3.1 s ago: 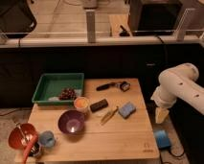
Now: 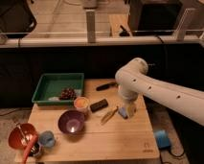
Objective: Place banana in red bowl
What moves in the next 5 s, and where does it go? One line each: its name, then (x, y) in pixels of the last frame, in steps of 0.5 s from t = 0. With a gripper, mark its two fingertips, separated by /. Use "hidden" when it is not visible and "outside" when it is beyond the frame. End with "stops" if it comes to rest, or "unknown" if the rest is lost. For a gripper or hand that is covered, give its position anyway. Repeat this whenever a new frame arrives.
robot gripper: (131, 117)/(128, 108) (129, 117)/(126, 108) (127, 117)/(123, 108) (125, 118)/(121, 108) (123, 117)/(119, 108) (120, 115)/(115, 107) (117, 114)/(112, 105) (114, 112)/(108, 104) (111, 110)/(105, 103) (108, 108)/(101, 101) (107, 109)/(100, 102)

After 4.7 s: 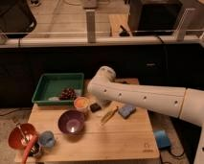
half-peeled banana: (107, 115) (107, 115) (107, 115) (107, 115) (107, 115) (108, 115) (109, 116) (108, 111) (106, 106) (105, 105) (98, 105)
robot gripper: (107, 107)/(100, 101) (108, 110)/(101, 103) (111, 116)/(103, 108) (113, 122)/(104, 112) (114, 124)/(105, 114) (113, 123)/(107, 116) (112, 121)/(108, 117) (110, 114)/(107, 111) (107, 108)/(105, 106) (106, 107)/(103, 104) (101, 107)/(97, 105)

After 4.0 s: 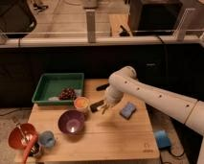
half-peeled banana: (106, 106) (105, 105) (98, 105) (94, 106) (90, 107) (87, 108) (83, 109) (80, 110) (76, 112) (70, 116) (68, 119)
robot gripper: (107, 108)/(105, 106) (106, 107)/(103, 104) (101, 107)/(97, 105) (97, 108)/(93, 106) (93, 110)/(90, 107) (90, 111)/(86, 108) (86, 112)/(83, 110) (84, 113)/(80, 110) (80, 114)/(76, 112) (73, 116)/(68, 115) (71, 118)/(66, 117)

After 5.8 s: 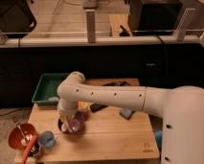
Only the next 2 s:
half-peeled banana: (66, 122) (67, 123) (71, 123) stops
robot gripper: (68, 121)/(63, 121) (69, 122)/(64, 122) (77, 120)/(61, 120) (83, 117)/(58, 116) (84, 117)/(59, 116)

